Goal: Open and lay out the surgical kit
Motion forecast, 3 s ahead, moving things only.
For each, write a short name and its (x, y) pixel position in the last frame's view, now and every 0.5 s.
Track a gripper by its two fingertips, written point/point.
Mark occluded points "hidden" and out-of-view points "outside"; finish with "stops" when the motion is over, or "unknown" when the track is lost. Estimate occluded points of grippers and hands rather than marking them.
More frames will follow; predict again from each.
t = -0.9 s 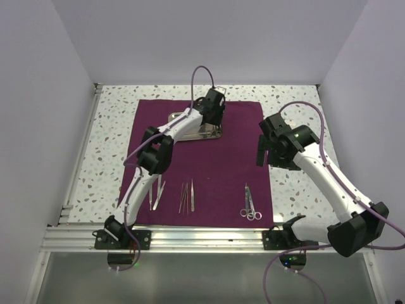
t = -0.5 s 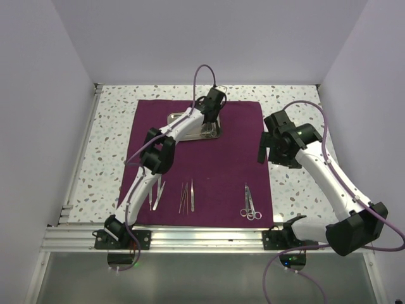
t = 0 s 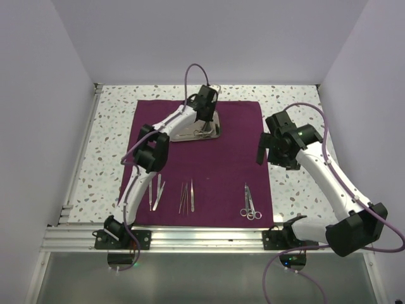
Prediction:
steel ring-handled scissors: (204, 130) (194, 119) (230, 181) (247, 203) stops
robot's left gripper: (208, 119)/(208, 119) (200, 107)/(200, 107) (231, 161)/(231, 161) (246, 190)/(251, 189) (221, 161)/(244, 161) (144, 143)/(169, 143) (137, 138)/(161, 140)
robot's right gripper: (261, 163)/(286, 168) (259, 161)/(284, 166) (275, 150)/(301, 157) (284, 156)/(311, 164) (266, 158)/(291, 162) (244, 141)/(264, 146) (243, 135)/(262, 140)

